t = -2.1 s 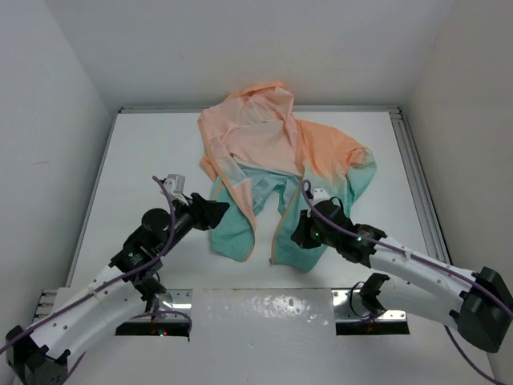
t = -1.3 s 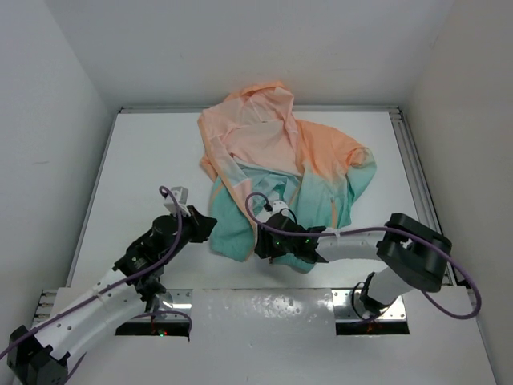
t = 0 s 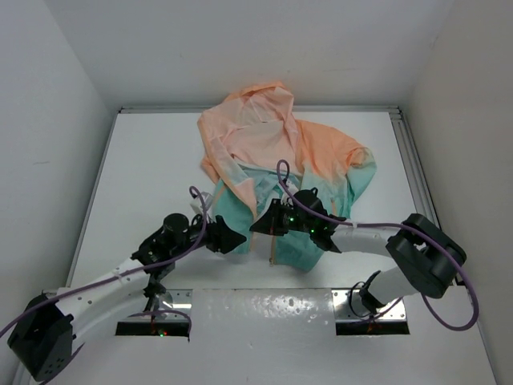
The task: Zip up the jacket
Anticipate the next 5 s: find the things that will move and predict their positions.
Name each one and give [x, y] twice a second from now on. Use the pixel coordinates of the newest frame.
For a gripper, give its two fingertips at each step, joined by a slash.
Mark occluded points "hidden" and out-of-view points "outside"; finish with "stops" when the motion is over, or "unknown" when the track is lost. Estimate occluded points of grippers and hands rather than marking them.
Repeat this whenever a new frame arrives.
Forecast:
robot's left gripper: [234, 231]/[244, 236] [238, 235]/[246, 239] [243, 236]/[246, 238] [242, 240]/[247, 243] [246, 240]/[246, 240] [245, 237]/[245, 237] [246, 235]/[246, 235] [246, 236]/[246, 236] [246, 236]/[246, 236] [248, 235]/[248, 235] [251, 226]/[251, 226]
robot's right gripper: [252, 227]/[252, 227] [250, 225]/[250, 225] [249, 225]/[249, 225] [249, 223]/[249, 223] [250, 223]/[250, 223] [273, 234]/[273, 234] [282, 260]/[292, 257] [280, 256]/[291, 252] [281, 255]/[282, 254] [279, 254]/[279, 254] [270, 236]/[270, 236]

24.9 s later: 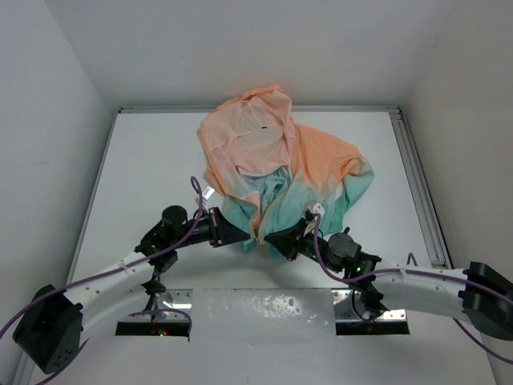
robot's left gripper: [248, 234]/[248, 234] [249, 234]/[249, 234] [249, 235]/[249, 235] [248, 236]/[248, 236] [247, 236]/[247, 236] [244, 236]/[244, 236] [243, 237]/[243, 237] [244, 245]/[244, 245] [244, 251]/[244, 251] stops
robot's right gripper: [266, 235]/[266, 235] [265, 236]/[265, 236] [265, 235]/[265, 235] [263, 235]/[263, 235] [260, 230]/[260, 230] [251, 222]/[251, 222] [252, 222]/[252, 222] [247, 225]/[263, 220] [257, 253]/[257, 253] [253, 259]/[256, 255] [248, 258]/[252, 252]

